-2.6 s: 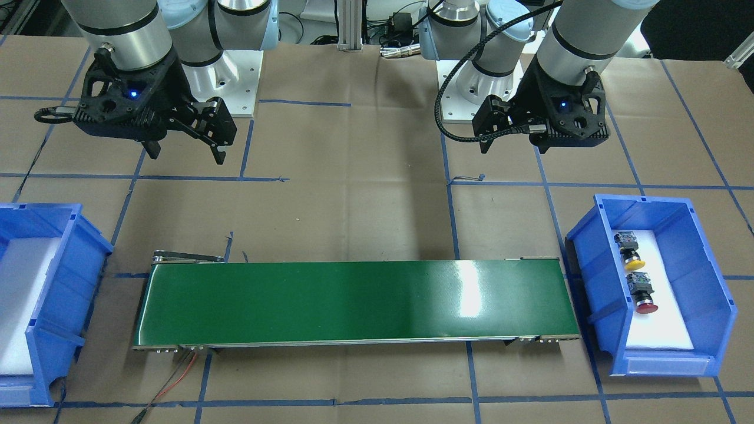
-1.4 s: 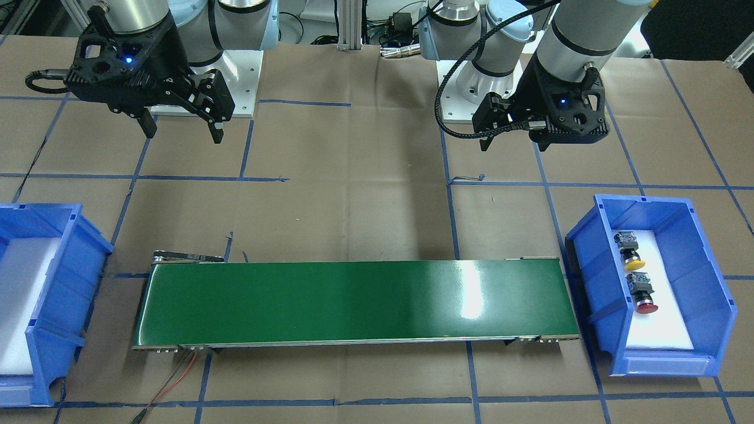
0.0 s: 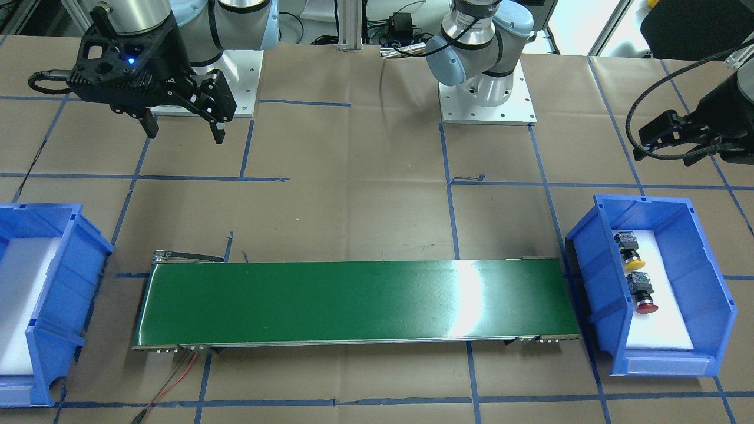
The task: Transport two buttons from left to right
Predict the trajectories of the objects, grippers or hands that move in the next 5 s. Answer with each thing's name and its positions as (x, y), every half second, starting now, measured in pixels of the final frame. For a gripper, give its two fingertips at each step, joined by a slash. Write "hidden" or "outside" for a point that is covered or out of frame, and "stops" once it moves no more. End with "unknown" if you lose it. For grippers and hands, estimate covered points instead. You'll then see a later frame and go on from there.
yellow push button: (629, 251) (629, 251) (629, 251) (629, 251) (629, 251) (632, 252) (640, 253) (648, 255) (642, 258) (609, 265) (576, 272)
robot's left gripper: (681, 162)/(635, 157) (696, 173)/(654, 169) (691, 197)/(648, 195) (675, 227)/(635, 225) (654, 235)/(615, 234) (642, 241)/(605, 240) (638, 246)/(602, 245) (630, 249)/(612, 249) (673, 249)/(655, 248) (705, 245)/(683, 242) (610, 258)/(587, 256)

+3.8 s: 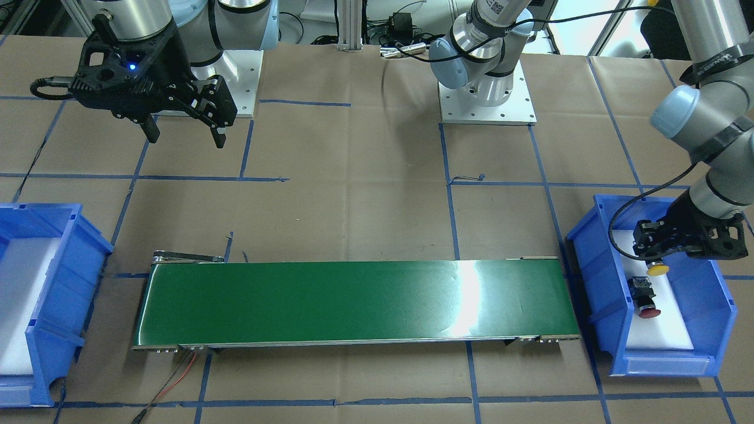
yellow push button: (653, 256) (620, 263) (586, 270) (549, 280) (528, 285) (513, 287) (500, 287) (488, 287) (478, 287) (467, 288) (456, 288)
robot's left gripper: (655, 252)/(637, 252) (708, 241)/(687, 239) (645, 256)/(621, 254) (553, 270)/(531, 269) (522, 279)/(503, 278) (528, 279)/(493, 277) (544, 279)/(497, 277) (578, 264)/(524, 261) (613, 260)/(558, 259) (687, 258)/(635, 255) (717, 257)/(669, 249)

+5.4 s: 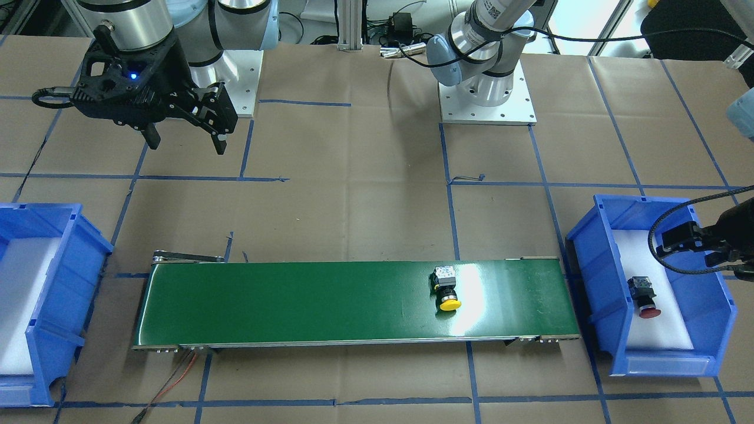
yellow push button: (447, 289) (435, 289) (424, 289) (413, 289) (402, 290) (391, 290) (380, 290) (369, 290) (356, 290) (344, 290) (332, 290)
red push button: (643, 297) (643, 297) (644, 297) (646, 298) (648, 299) (655, 295) (670, 285) (684, 276) (620, 264) (582, 269) (557, 280)
robot's left gripper: (704, 262)/(659, 254) (685, 272)/(641, 265) (669, 285)/(628, 278) (662, 294)/(621, 287) (653, 299)/(629, 295) (669, 300)/(649, 297) (713, 280)/(690, 275) (699, 272)/(675, 267) (631, 262)/(605, 258) (562, 258)/(537, 256) (536, 272)/(514, 270)
robot's right gripper: (220, 150)/(160, 146) (220, 152)/(160, 147) (221, 153)/(160, 148) (221, 153)/(160, 148) (221, 154)/(161, 149) (221, 156)/(161, 151) (221, 156)/(161, 152) (221, 158)/(162, 154) (222, 161)/(163, 157) stops

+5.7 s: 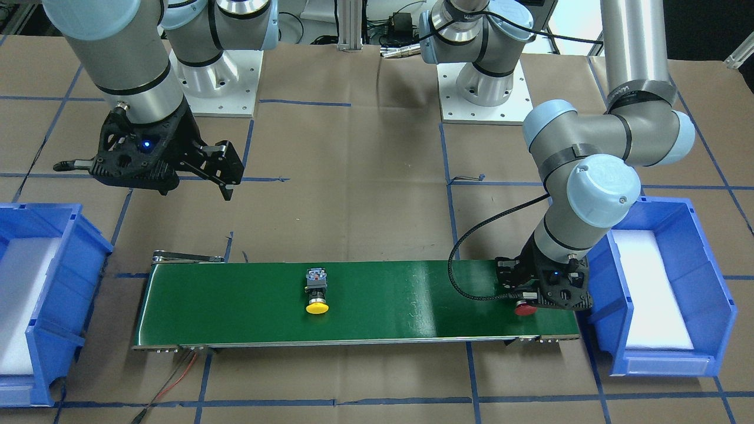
yellow push button: (316, 291) (304, 291) (293, 291) (282, 291) (271, 291) (260, 291) (248, 292) (235, 293) (212, 296) (182, 296) (120, 286)
red push button: (522, 294) (512, 297) (501, 300) (490, 300) (479, 300) (469, 300) (459, 300) (448, 300) (438, 300) (427, 300) (416, 301)
robot's left gripper: (530, 292)/(508, 290) (533, 296)/(501, 293) (549, 293)/(501, 289) (560, 245)/(507, 242) (549, 163)/(497, 162) (542, 148)/(491, 147) (542, 150)/(490, 148) (542, 148)/(490, 146) (542, 146)/(490, 145) (540, 153)/(487, 151) (535, 153)/(482, 150)
robot's right gripper: (227, 195)/(170, 190) (230, 218)/(173, 214) (234, 254)/(179, 250) (238, 288)/(183, 287) (243, 297)/(190, 296) (248, 299)/(198, 296) (250, 298)/(201, 293) (253, 289)/(208, 285) (239, 289)/(212, 286) (189, 294)/(166, 292) (32, 277)/(5, 275)

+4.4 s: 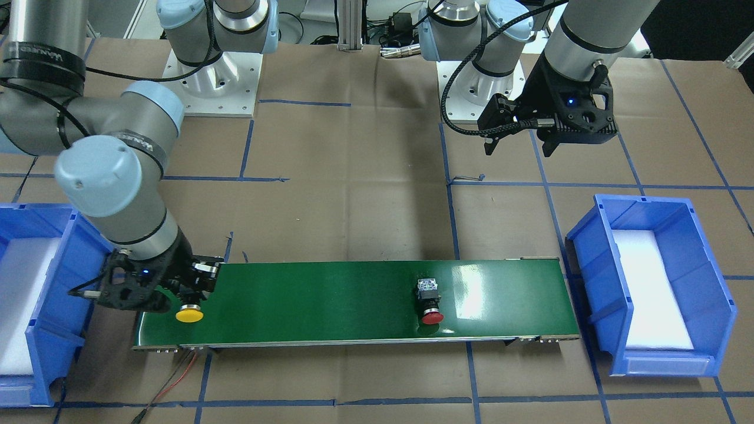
yellow push button: (193, 298) (131, 288) (68, 278) (18, 270) (38, 269) stops
red push button: (429, 300) (418, 301) (406, 301) (395, 302) (384, 302) (372, 302) (360, 303) (348, 303) (336, 304) (324, 304) (312, 304)
robot's right gripper: (204, 294)/(182, 291) (59, 281)/(32, 279) outside (34, 268)/(12, 266) (54, 267)/(34, 265) (54, 267)/(15, 263) (9, 257)/outside (26, 237)/outside (136, 237)/(72, 237) (191, 247)/(129, 248) (210, 263)/(151, 263)

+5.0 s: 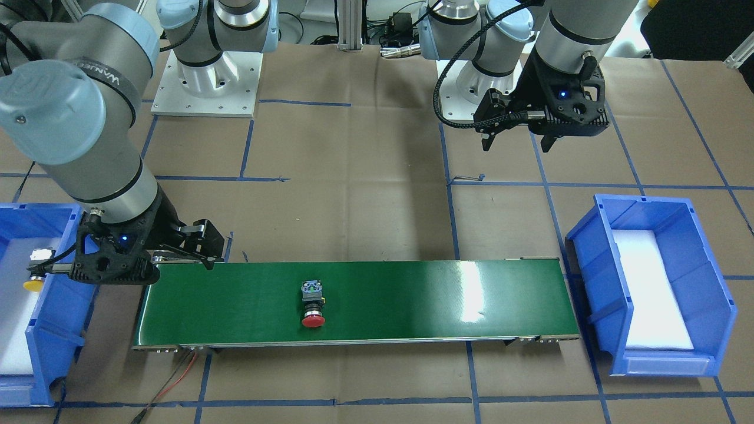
red push button: (312, 304) (301, 304) (290, 304) (276, 305) (265, 305) (253, 306) (242, 306) (235, 307) hidden hidden hidden
robot's right gripper: (209, 263)/(151, 262) (216, 282)/(159, 281) (221, 291)/(167, 289) (232, 294)/(180, 291) (245, 289)/(194, 286) (260, 287)/(211, 283) (264, 296)/(217, 293) (257, 298)/(224, 296) (234, 298)/(212, 296) (100, 276)/(74, 273) outside

